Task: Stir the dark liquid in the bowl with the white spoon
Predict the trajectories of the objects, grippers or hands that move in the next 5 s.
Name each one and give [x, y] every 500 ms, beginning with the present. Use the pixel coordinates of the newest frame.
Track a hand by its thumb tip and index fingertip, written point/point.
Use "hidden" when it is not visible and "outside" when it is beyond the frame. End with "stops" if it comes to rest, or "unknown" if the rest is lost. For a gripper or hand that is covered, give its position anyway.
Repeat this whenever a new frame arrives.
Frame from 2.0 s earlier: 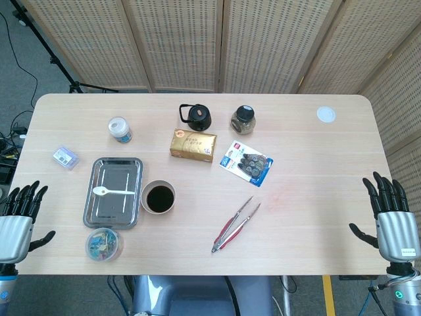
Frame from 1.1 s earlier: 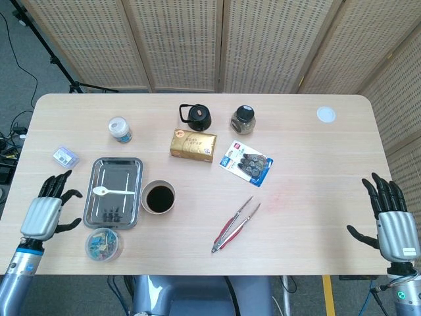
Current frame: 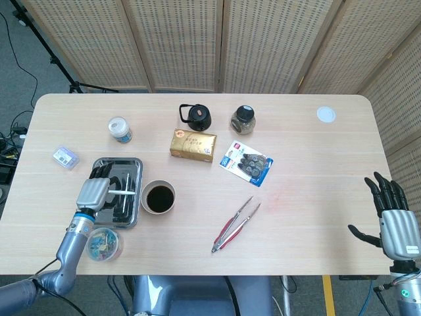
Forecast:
white plastic spoon: [112, 192] [112, 192] [112, 192] [114, 192] [114, 190] [113, 187] [118, 184] [133, 184] [154, 191] [159, 192] [162, 192]
left robot hand: [118, 197]/[120, 188] [120, 197]/[123, 187] [124, 197]/[126, 187] [127, 197]/[128, 188] [128, 196]/[130, 188] [127, 194]/[129, 188] [131, 191]/[133, 185] [141, 191]/[142, 185] [157, 196]/[157, 190] [164, 194]/[164, 188] [166, 193]/[167, 188]

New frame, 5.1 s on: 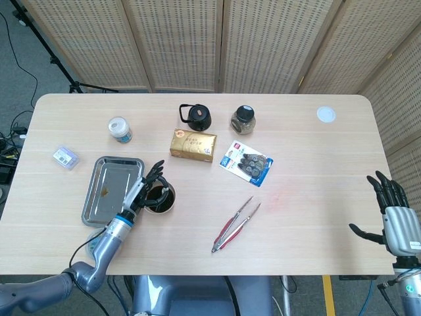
white plastic spoon: [162, 192] [163, 192] [168, 196] [163, 198] [158, 193] [163, 190] [170, 196] [166, 199] [161, 192] [169, 194] [166, 199]
left robot hand: [166, 193]/[167, 188] [168, 192]/[169, 187] [173, 198]/[174, 192] [167, 201]/[168, 195] [162, 195]/[162, 189] [169, 192]/[169, 186] [178, 199]/[179, 194] [171, 202]/[172, 197] [166, 195]/[166, 189] [176, 196]/[176, 190] [172, 201]/[173, 196]

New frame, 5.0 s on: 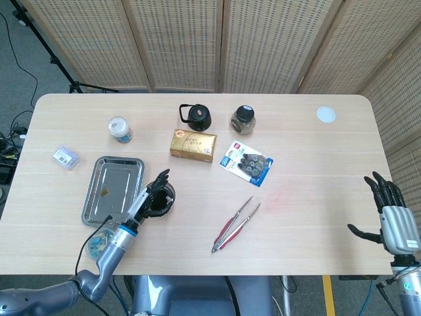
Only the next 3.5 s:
white plastic spoon: [166, 199] [160, 194] [160, 191] [147, 188] [113, 184] [106, 187] [114, 189] [113, 190]
left robot hand: [172, 201]/[172, 196] [164, 197]/[164, 191] [164, 196]/[165, 190] [152, 194]/[153, 188] [121, 189]/[122, 183] [113, 193]/[114, 176] [118, 201]/[119, 167] [94, 207]/[86, 164]

